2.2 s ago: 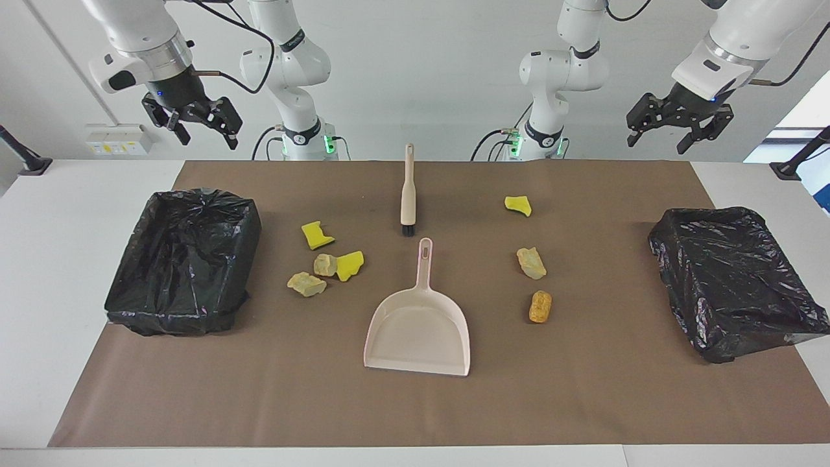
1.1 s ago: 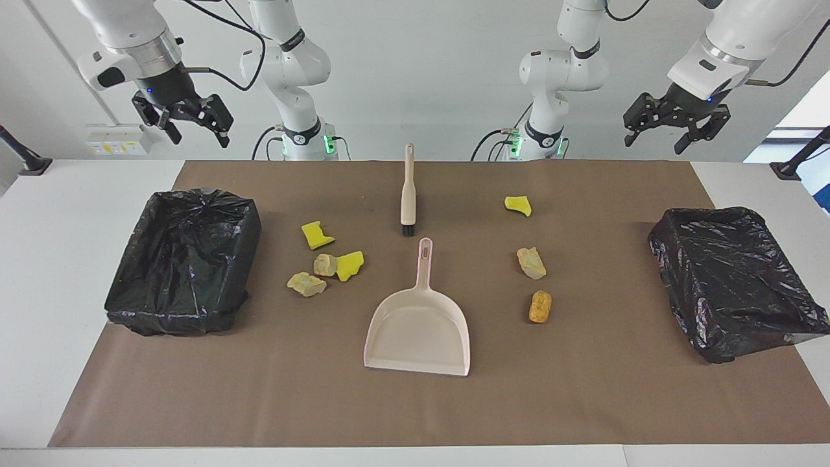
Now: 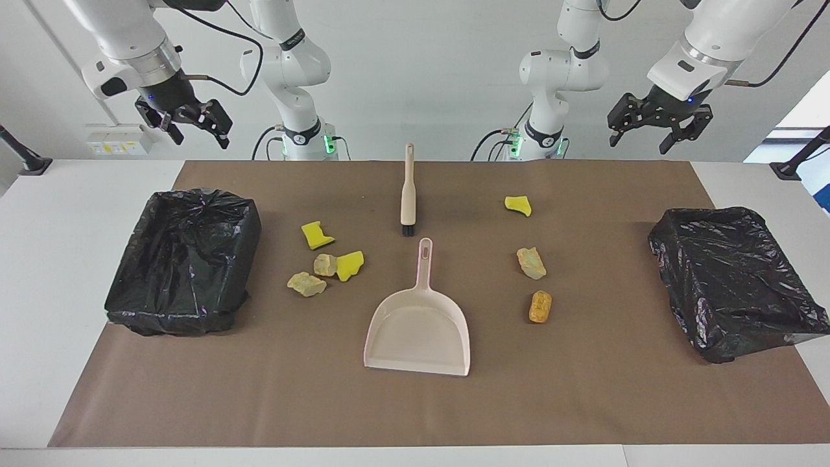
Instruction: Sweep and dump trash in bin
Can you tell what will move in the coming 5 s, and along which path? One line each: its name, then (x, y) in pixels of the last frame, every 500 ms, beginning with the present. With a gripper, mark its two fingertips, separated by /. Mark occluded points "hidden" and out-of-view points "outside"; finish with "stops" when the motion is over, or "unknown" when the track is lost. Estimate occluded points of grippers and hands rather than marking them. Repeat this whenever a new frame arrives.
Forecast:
beige hand brush: (409, 195) (409, 195) (409, 195) (409, 195) (409, 195) (409, 195) (409, 195) (414, 193) (449, 192) (486, 173) (501, 170)
robot's left gripper: (616, 143)/(662, 150) (584, 148)/(629, 156) (504, 157)/(544, 165) (449, 153)/(485, 158) (410, 153)/(442, 158) (397, 164)/(427, 169) (397, 167)/(424, 172) (410, 171)/(418, 172) (443, 167)/(452, 166) (475, 146)/(483, 143) (476, 149)/(481, 143)
robot's right gripper: (182, 142)/(225, 146) (181, 143)/(224, 147) (180, 144)/(223, 148) (180, 144)/(223, 149) (180, 145)/(223, 149) (180, 145)/(223, 149) (180, 145)/(223, 149) (180, 145)/(223, 149) (186, 146)/(230, 149) (232, 166)/(276, 173) (303, 221)/(344, 230)

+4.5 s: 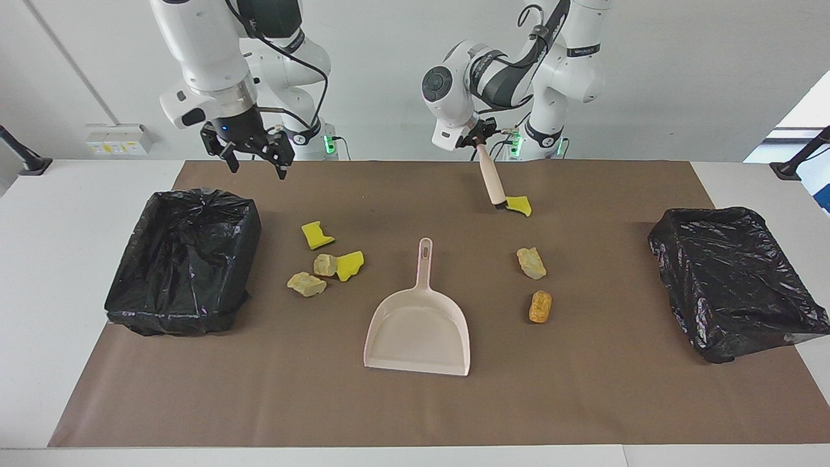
beige hand brush: (489, 171) (502, 170) (505, 179) (507, 200) (521, 217) (539, 224) (553, 227) (576, 245) (587, 270) (581, 290) (552, 287)
pale pink dustpan: (418, 324) (418, 324) (418, 324) (418, 324) (418, 324) (420, 323) (408, 327) (401, 291) (409, 251) (418, 232) (424, 233)
small yellow sponge piece: (519, 205) (519, 205) (519, 208) (522, 224) (527, 244) (534, 258) stops
oblong tan chunk: (530, 263) (530, 263) (530, 263) (530, 263) (533, 271) (537, 286) (537, 287) (537, 287) (537, 287) (537, 287) (525, 277)
orange-brown nugget: (539, 306) (539, 306) (539, 306) (539, 306) (539, 309) (539, 315) (539, 315) (539, 315) (539, 315) (539, 315) (520, 306)
robot's left gripper: (475, 146)/(483, 142) (476, 151)/(481, 144) (473, 169)/(477, 162) (482, 195)/(486, 188) (494, 219)/(498, 212) (515, 208)/(523, 203) (533, 205)/(542, 202) (563, 214)/(573, 213) (576, 243)/(587, 243) (574, 265)/(584, 266) (565, 265)/(575, 267)
robot's right gripper: (238, 170)/(282, 177) (309, 225)/(349, 233) (371, 248)/(407, 258) (394, 255)/(428, 264) (401, 253)/(436, 259) (409, 257)/(426, 259) (404, 260)/(417, 260) (367, 233)/(380, 229) (353, 210)/(361, 202) (361, 196)/(368, 188) (366, 211)/(372, 203)

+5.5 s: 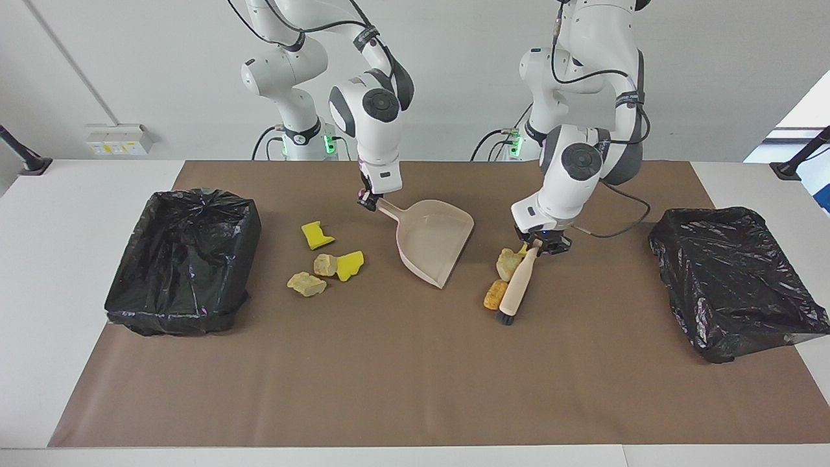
beige hand brush: (520, 278) (465, 238) (490, 208) (552, 204) (520, 212) (485, 216) (451, 208) (443, 197) (457, 184) (451, 174) (437, 173)
pale pink dustpan: (429, 237) (429, 237) (429, 237) (424, 237) (423, 237) (421, 237) (421, 237) (421, 237) (412, 238) (376, 235) (303, 230)
small yellow sponge piece: (530, 248) (528, 246) (528, 246) (528, 246) (504, 246) (475, 245) (438, 240) (430, 238) (423, 241) (389, 238) (318, 233)
oblong tan chunk: (510, 265) (479, 235) (472, 232) (470, 231) (469, 231) (460, 229) (429, 222) (419, 220) (412, 219) (379, 215) (311, 209)
orange-brown nugget: (495, 294) (417, 243) (429, 237) (425, 237) (425, 237) (422, 238) (413, 240) (406, 239) (395, 238) (359, 235) (285, 230)
robot's left gripper: (528, 249)/(537, 254) (477, 212)/(485, 216) (488, 181)/(497, 184) (540, 173)/(549, 171) (527, 190)/(535, 187) (472, 193)/(480, 193) (442, 183)/(451, 184) (436, 170)/(445, 171) (453, 158)/(462, 157) (441, 147)/(449, 146) (428, 150)/(436, 150)
robot's right gripper: (372, 210)/(378, 201) (372, 210)/(378, 201) (372, 210)/(378, 201) (367, 213)/(372, 205) (367, 214)/(372, 205) (364, 215)/(369, 206) (363, 215)/(368, 206) (363, 215)/(368, 206) (357, 214)/(363, 205) (324, 207)/(331, 198) (236, 199)/(245, 189)

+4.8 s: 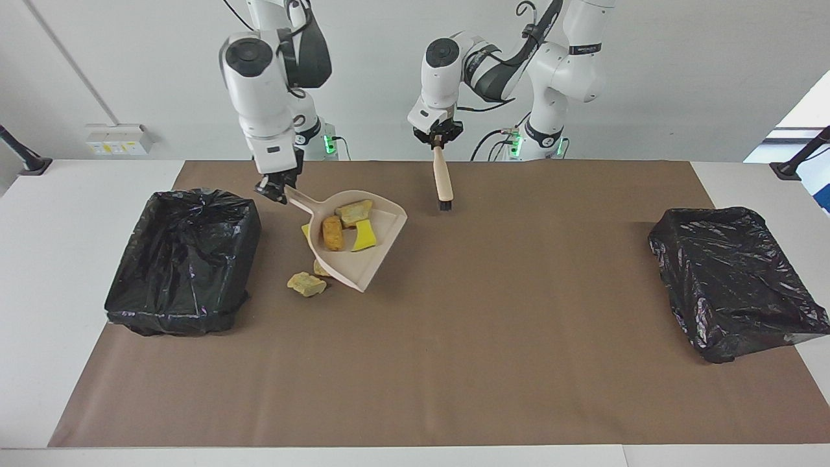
pale pink dustpan: (350, 232) (254, 227) (175, 223) (143, 221) (127, 226) (127, 228) (145, 216) (258, 262) (375, 297) (447, 304) (445, 312)
small yellow sponge piece: (364, 235) (269, 231) (194, 227) (171, 227) (191, 234) (220, 241) stops
oblong tan chunk: (354, 211) (265, 206) (192, 202) (167, 202) (179, 215) (205, 235) stops
orange-brown nugget: (332, 232) (236, 228) (159, 223) (138, 222) (168, 252) (201, 278) stops
robot's left gripper: (432, 147)/(440, 147) (426, 151)/(434, 151) (425, 156)/(435, 156) (419, 161)/(446, 160) (436, 171)/(470, 171) (507, 179)/(546, 181) (573, 150)/(617, 154) (605, 146)/(651, 149) stops
robot's right gripper: (287, 203)/(295, 193) (186, 195)/(197, 185) (91, 182)/(104, 173) (43, 181)/(56, 171) (39, 184)/(51, 173) (36, 180)/(49, 170) (57, 160)/(73, 151) (211, 197)/(227, 191) (365, 229)/(379, 228) (444, 240)/(457, 240) (440, 249)/(452, 249)

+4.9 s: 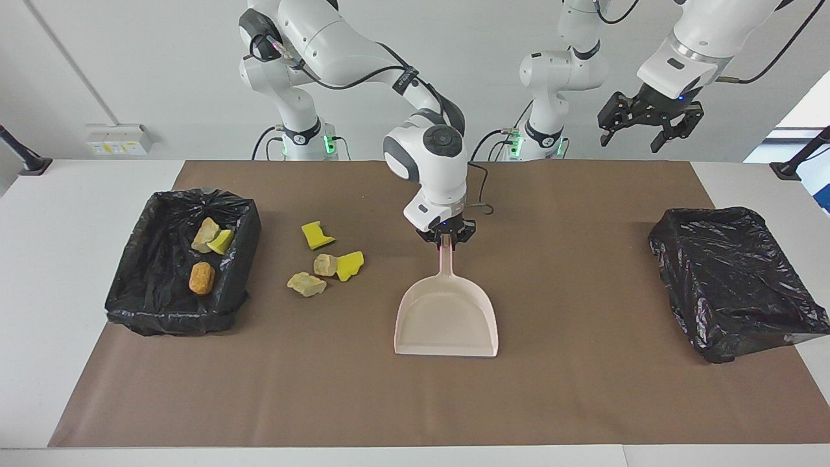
beige hand brush: (433, 176) (433, 176) (433, 176) (433, 176) (433, 176) (433, 176) (431, 177) (413, 180) (371, 190) (317, 234) (311, 259)
pale pink dustpan: (446, 311) (442, 313) (442, 313) (442, 313) (442, 313) (442, 313) (442, 313) (441, 313) (448, 310) (458, 290) (456, 271)
robot's left gripper: (606, 143)/(653, 148) (613, 142)/(660, 147) (609, 142)/(656, 147) (593, 161)/(641, 167) (518, 212)/(562, 222) (443, 244)/(480, 251) (426, 264)/(461, 267) (432, 270)/(454, 271) (448, 270)/(460, 272) (490, 248)/(500, 255) (488, 239)/(494, 249)
robot's right gripper: (440, 248)/(453, 248) (428, 250)/(453, 251) (390, 206)/(428, 208) (401, 157)/(435, 156) (410, 149)/(440, 148) (415, 144)/(443, 144) (425, 146)/(435, 146) (420, 151)/(429, 152) (366, 153)/(375, 155) (299, 201)/(309, 203) (304, 224)/(314, 225)

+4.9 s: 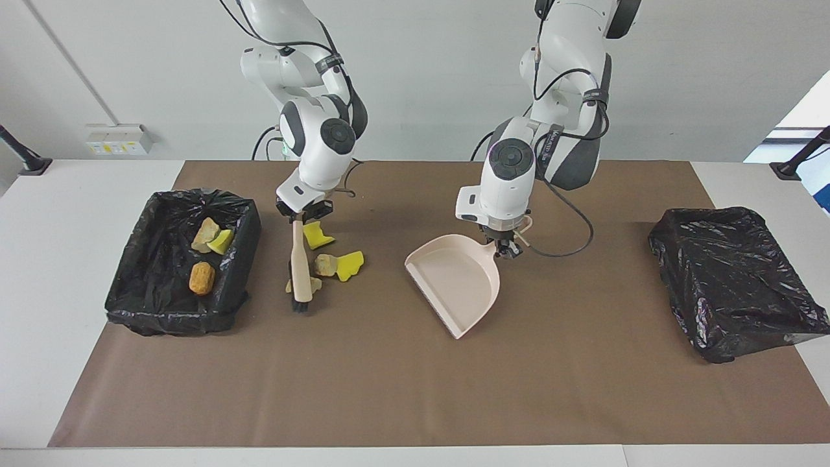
beige hand brush: (300, 261) (355, 250) (343, 238) (327, 229) (311, 240) (341, 256) (392, 236) (369, 216) (320, 204) (298, 208) (339, 210)
pale pink dustpan: (459, 276) (444, 248) stops
L-shaped yellow sponge piece: (316, 235) (316, 235) (316, 235) (316, 235) (316, 235) (316, 235) (316, 235) (316, 235) (316, 235) (316, 235) (358, 238)
jagged yellow sponge piece: (349, 265) (390, 253) (405, 249) (416, 245) (416, 245) (422, 241) (444, 235) (454, 236) stops
round tan chunk: (326, 265) (368, 252) (382, 252) (392, 252) (392, 252) (395, 249) (417, 234) (431, 228) stops
angular tan chunk: (303, 284) (325, 271) (318, 278) (315, 282) (327, 279) (361, 270) (418, 256) (438, 249) stops
robot's left gripper: (490, 242)/(497, 252) (477, 227)/(480, 236) (481, 225)/(484, 233) stops
robot's right gripper: (298, 225)/(308, 226) (347, 212)/(357, 211) (360, 205)/(369, 204) (313, 186)/(324, 186) (279, 217)/(289, 218) (329, 217)/(338, 215) (393, 192)/(401, 188) (360, 170)/(370, 169) (300, 159)/(310, 161) (290, 172)/(299, 173) (347, 174)/(356, 174)

